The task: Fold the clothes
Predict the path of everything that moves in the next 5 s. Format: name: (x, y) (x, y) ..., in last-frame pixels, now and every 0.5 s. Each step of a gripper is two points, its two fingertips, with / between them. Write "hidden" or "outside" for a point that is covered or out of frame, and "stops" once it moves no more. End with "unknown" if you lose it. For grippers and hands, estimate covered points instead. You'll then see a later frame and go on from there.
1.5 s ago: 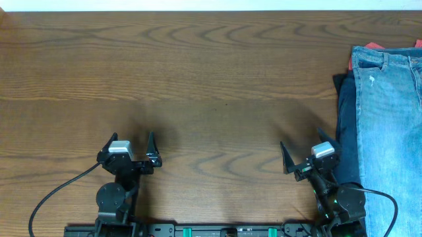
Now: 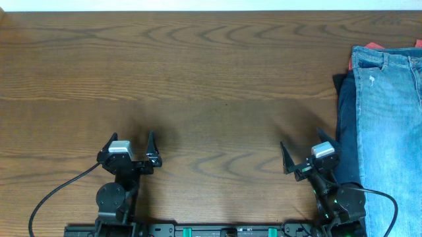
robot's left gripper: (118, 135)/(152, 134) (118, 135)/(152, 134) (118, 135)/(152, 134) (118, 135)/(152, 134) (125, 134)/(158, 136) (139, 133)/(170, 141) (128, 115)/(163, 113) (135, 108)/(169, 102) stops
robot's right gripper: (282, 143)/(316, 129) (282, 143)/(316, 129) (282, 143)/(316, 129) (282, 143)/(316, 129) (281, 144)/(314, 129) (274, 152)/(303, 135) (281, 128)/(315, 119) (270, 94)/(301, 91) (352, 69)/(376, 85) (352, 86)/(369, 97) (364, 89)/(369, 92)

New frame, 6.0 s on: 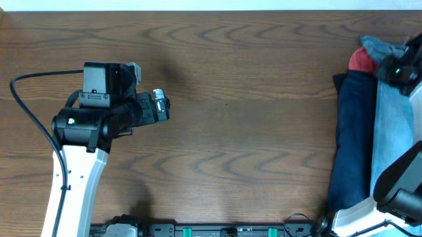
light blue jeans: (400, 135) (347, 112) (271, 125) (267, 125) (267, 125) (262, 126) (235, 128) (235, 128) (235, 128) (235, 128) (225, 131)
robot's left gripper: (136, 109)/(169, 102) (92, 102)/(129, 91) (54, 103)/(97, 87) (102, 83)/(136, 75) (129, 79)/(156, 76) (137, 89)/(145, 88) (76, 124)/(77, 124) (38, 132)/(39, 130) (103, 79)/(122, 75) (117, 90)/(136, 89) (113, 97)/(113, 96)
robot's right gripper: (382, 66)/(382, 66) (269, 5)/(270, 5) (177, 67)/(201, 51) (257, 47)/(289, 39) (260, 71)/(291, 66) (260, 71)/(291, 66) (260, 71)/(291, 66) (263, 70)/(295, 65) stops

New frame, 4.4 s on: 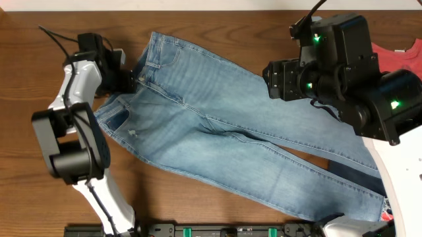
light blue jeans: (235, 128) (235, 128) (186, 140) (185, 140) (184, 140) (155, 140) (139, 140) (137, 140) (137, 140) (137, 140) (160, 128)
robot's left gripper: (116, 87)/(136, 86) (118, 95)/(119, 95) (60, 123)/(60, 123) (80, 87)/(84, 86) (139, 97)/(139, 97) (90, 101)/(91, 101) (59, 115)/(61, 113) (55, 87)/(66, 79) (70, 116)/(89, 103) (73, 120)/(92, 108) (73, 120)/(92, 108)
robot's right gripper: (264, 72)/(296, 68) (264, 71)/(296, 67) (265, 69)/(298, 66) (266, 69)/(300, 66) (267, 70)/(300, 67) (269, 70)/(302, 67) (270, 72)/(304, 71) (285, 68)/(311, 74) (285, 75)/(304, 79) (281, 79)/(289, 80) (298, 44)/(298, 44)

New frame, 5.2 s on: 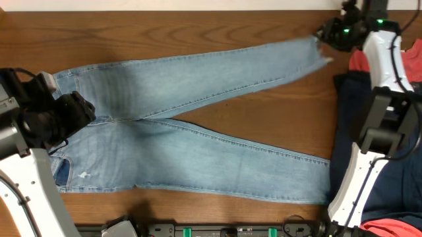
light blue jeans: (169, 123) (169, 123) (169, 123) (169, 123) (169, 123) (169, 123) (169, 121) (169, 120) (170, 117) (171, 115) (173, 115)
robot's left gripper: (71, 121)/(92, 107) (29, 153)/(49, 129) (21, 180)/(30, 161) (35, 186)/(39, 179) (37, 194)/(45, 175) (43, 180)/(44, 178) (43, 179)/(44, 178) (43, 178)/(44, 177) (44, 171)/(44, 170) stops
robot's right gripper: (314, 32)/(324, 38) (320, 30)/(333, 37) (285, 67)/(300, 71) (272, 80)/(287, 82) (272, 109)/(287, 112) (272, 144)/(288, 148) (277, 158)/(278, 159) (267, 128)/(270, 130) (292, 137)/(302, 142) (299, 164)/(310, 173) (307, 156)/(309, 157)

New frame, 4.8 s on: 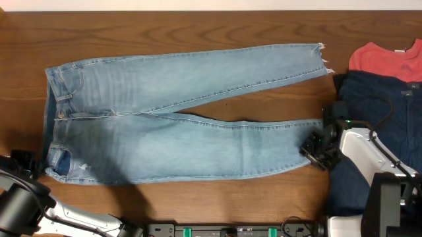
light blue jeans: (172, 114) (175, 118) (177, 121) (178, 124) (171, 122) (167, 115) (166, 111) (165, 109) stops
robot's left gripper: (45, 169)/(45, 168) (43, 166)/(43, 165) (25, 157)/(25, 156) (10, 174)/(11, 172) (19, 191)/(19, 190) (20, 182)/(20, 181) (23, 153)/(23, 151) (21, 156)/(27, 142) (34, 170)/(40, 159) (55, 179)/(56, 177) (44, 170)/(44, 169)
robot's right gripper: (303, 156)/(312, 163) (309, 159)/(309, 159) (320, 142)/(320, 142) (349, 114)/(349, 114) (349, 95)/(349, 95) (321, 55)/(321, 55) (298, 38)/(298, 38) (279, 46)/(298, 60) (288, 71)/(308, 80) (296, 53)/(316, 62) (296, 49)/(317, 56)

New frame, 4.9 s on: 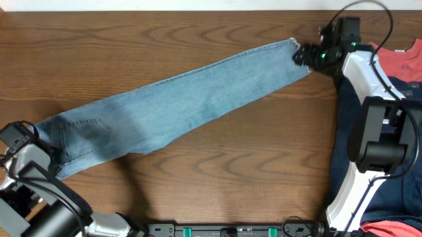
robot's left gripper: (45, 171)/(45, 170) (48, 161)/(49, 157) (45, 150)/(49, 142) (41, 146)/(46, 137) (58, 144)/(63, 136) (64, 156)/(70, 149) (58, 154)/(64, 146) (59, 154)/(64, 146) (59, 153)/(65, 146) (59, 153)/(65, 146) (70, 143)/(78, 133)
robot's right gripper: (294, 56)/(315, 64) (294, 55)/(313, 61) (295, 63)/(306, 66) (297, 80)/(307, 83) (310, 70)/(320, 72) (303, 71)/(308, 72) (303, 72)/(303, 72) (306, 46)/(306, 46) (307, 54)/(307, 54) (306, 53)/(309, 53) (296, 65)/(318, 68)

